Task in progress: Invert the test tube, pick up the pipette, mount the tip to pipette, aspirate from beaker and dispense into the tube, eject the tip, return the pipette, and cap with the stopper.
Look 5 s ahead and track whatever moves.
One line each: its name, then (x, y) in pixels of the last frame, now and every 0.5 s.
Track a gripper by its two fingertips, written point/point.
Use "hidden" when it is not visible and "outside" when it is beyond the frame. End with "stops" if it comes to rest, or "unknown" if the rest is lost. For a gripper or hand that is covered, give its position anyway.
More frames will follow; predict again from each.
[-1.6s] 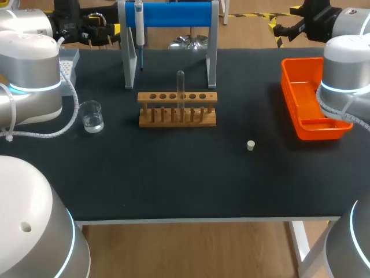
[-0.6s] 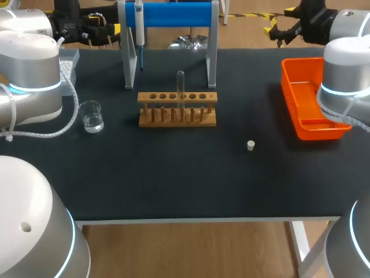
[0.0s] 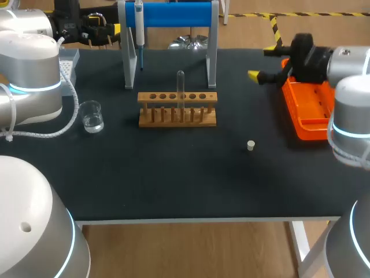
robot's left gripper: (100, 20)/(119, 26) (100, 20)/(119, 26) (100, 20)/(119, 26) (112, 27)/(130, 37) (129, 65)/(149, 80) (135, 81)/(155, 98) stops
robot's right gripper: (248, 72)/(261, 53) (235, 94)/(247, 74) (235, 104)/(245, 82) (236, 104)/(245, 82) (236, 104)/(246, 82) (236, 104)/(246, 82) (236, 104)/(245, 81) (221, 94)/(224, 73) (205, 91)/(202, 70) (192, 91)/(189, 71) (183, 89)/(179, 72)

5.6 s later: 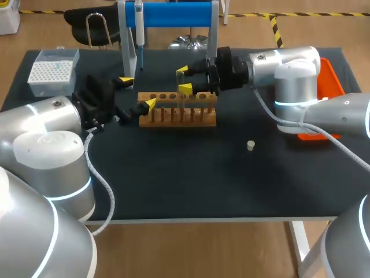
clear glass test tube: (181, 94) (181, 94) (181, 94) (181, 94) (181, 94) (181, 93) (182, 89) (182, 86) (181, 83) (181, 81) (183, 80)
robot's right gripper: (177, 88)/(174, 75) (175, 88)/(173, 78) (174, 88)/(172, 79) (175, 89)/(173, 82) (175, 87)/(174, 83) (174, 84)/(173, 80) (176, 80)/(175, 76) (175, 76)/(175, 72) (175, 74)/(174, 69) (175, 71)/(175, 66) (176, 67)/(176, 63)

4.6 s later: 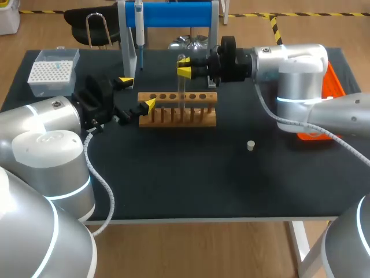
clear glass test tube: (182, 81) (183, 79) (188, 82) (193, 84) (195, 87) (197, 85) (199, 85) (201, 87) (202, 88) stops
robot's right gripper: (175, 70)/(175, 66) (177, 67)/(177, 63) (181, 68)/(180, 63) (187, 72)/(187, 68) (190, 73)/(189, 68) (191, 71)/(190, 68) (192, 63)/(193, 64) (193, 64)/(193, 68) (193, 66)/(193, 71) stops

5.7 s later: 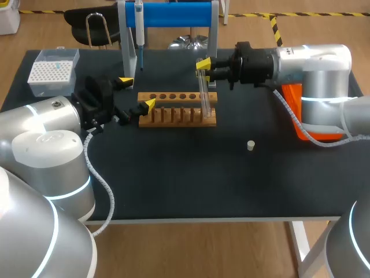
robot's left gripper: (134, 82)/(154, 99) (144, 69)/(161, 94) (152, 72)/(162, 104) (157, 71)/(162, 103) (175, 81)/(175, 104) (186, 87)/(185, 109) (200, 89)/(198, 110) (209, 90)/(207, 106) (214, 92)/(211, 105) (214, 94)/(212, 106) (214, 95)/(212, 106)

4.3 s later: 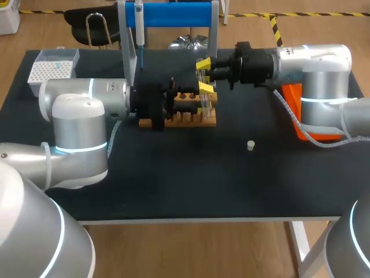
robot's right gripper: (194, 67)/(194, 73) (194, 67)/(194, 73) (194, 67)/(194, 73) (194, 67)/(194, 73) (194, 67)/(194, 72) (194, 67)/(194, 72) (194, 63)/(194, 76) (194, 58)/(194, 81) (218, 74)/(219, 84) (226, 86)/(230, 81) (225, 99)/(232, 82)

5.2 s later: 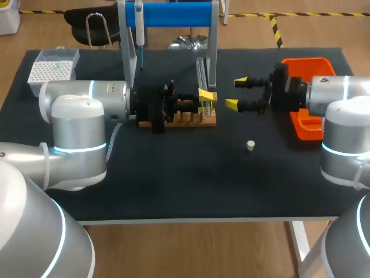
clear glass test tube: (203, 88) (203, 88) (203, 87) (207, 87) (202, 79) (195, 76) (192, 74) (189, 69) (187, 66) stops
robot's left gripper: (213, 100)/(213, 105) (213, 100)/(213, 105) (213, 98)/(213, 103) (219, 86)/(219, 94) (204, 67)/(204, 74) (205, 60)/(206, 66) (198, 50)/(200, 55) (196, 49)/(197, 54) stops
robot's right gripper: (225, 101)/(232, 84) (219, 103)/(228, 84) (218, 105)/(227, 86) (218, 105)/(227, 86) (218, 105)/(227, 85) (218, 105)/(227, 86) (218, 105)/(227, 86) (218, 105)/(227, 85) (218, 105)/(227, 85) (213, 105)/(223, 84) (197, 110)/(209, 90)

